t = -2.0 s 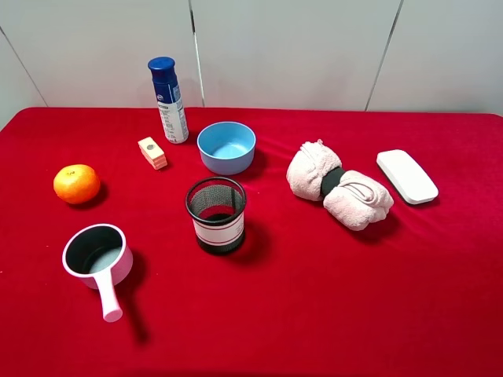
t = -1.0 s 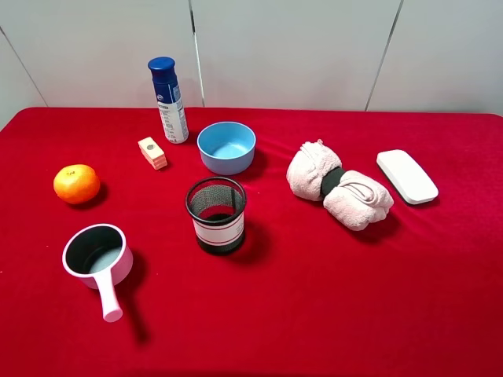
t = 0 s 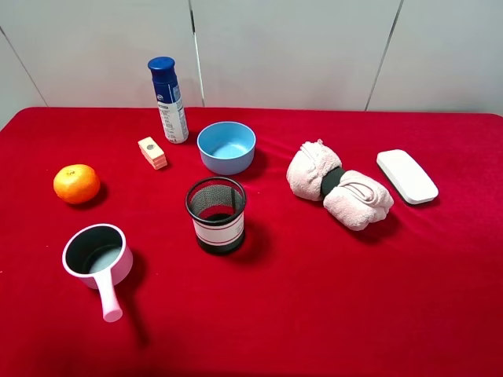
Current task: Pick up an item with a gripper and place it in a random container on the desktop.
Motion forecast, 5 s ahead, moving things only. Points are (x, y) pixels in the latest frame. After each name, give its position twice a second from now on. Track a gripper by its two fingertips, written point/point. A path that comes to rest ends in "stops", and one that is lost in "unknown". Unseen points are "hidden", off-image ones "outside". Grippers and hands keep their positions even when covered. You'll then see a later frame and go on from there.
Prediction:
orange tangerine: (76, 184) (76, 184) (76, 184) (76, 184) (76, 184) (76, 184) (76, 184) (76, 182) (66, 166) (77, 145) (108, 128)
black robot gripper: outside (0, 153)/(35, 163) (0, 154)/(52, 164) (12, 163)/(77, 173) (39, 174)/(96, 184) (53, 187)/(105, 196) (58, 192)/(98, 200) (58, 191)/(97, 198) (48, 176)/(90, 183) (58, 156)/(101, 163) (89, 137)/(134, 146)

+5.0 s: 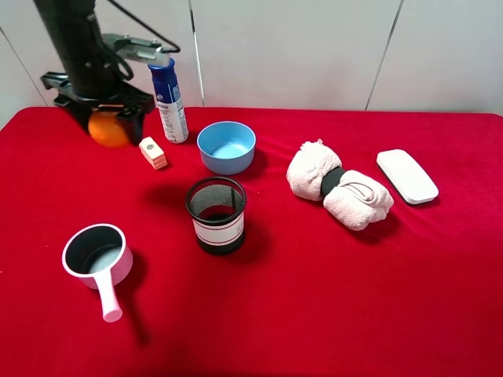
orange tangerine: (111, 127) (151, 111) (192, 112) (219, 119) (224, 128) (228, 139) (233, 145) stops
black robot gripper: (91, 136)/(137, 145) (133, 118)/(176, 129) (175, 118)/(215, 130) (203, 124)/(239, 136) (207, 127)/(244, 140) (204, 121)/(247, 140) (199, 116)/(248, 136) (189, 103)/(242, 123) (170, 87)/(228, 108) (107, 87)/(175, 115) (45, 96)/(121, 130)

